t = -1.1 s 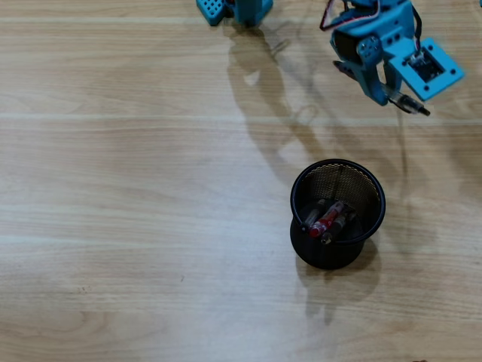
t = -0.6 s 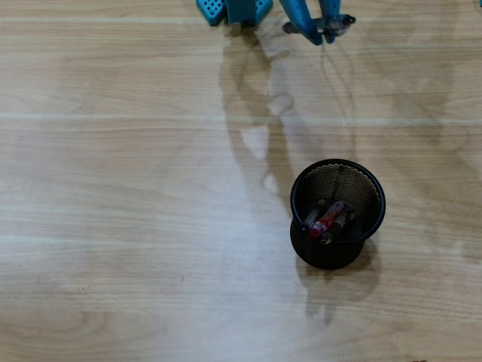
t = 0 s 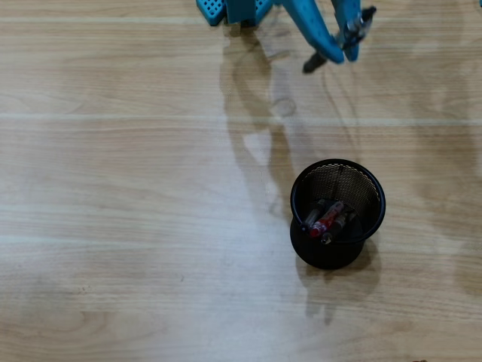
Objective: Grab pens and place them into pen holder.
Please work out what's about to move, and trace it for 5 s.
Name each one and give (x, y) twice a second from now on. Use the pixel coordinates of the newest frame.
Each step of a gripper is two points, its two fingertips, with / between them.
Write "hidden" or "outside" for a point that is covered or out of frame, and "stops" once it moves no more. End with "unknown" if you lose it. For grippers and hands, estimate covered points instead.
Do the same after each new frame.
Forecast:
clear pen with black grip: (340, 40) (361, 132) (354, 197) (342, 221) stops
blue gripper: (340, 62)/(353, 60) (364, 150)/(377, 148) (371, 199)/(388, 193) (368, 208)/(389, 199) (335, 177)/(350, 174) (292, 134)/(299, 135) (255, 98)/(259, 99) (240, 84)/(242, 84) (236, 88)/(238, 85) stops

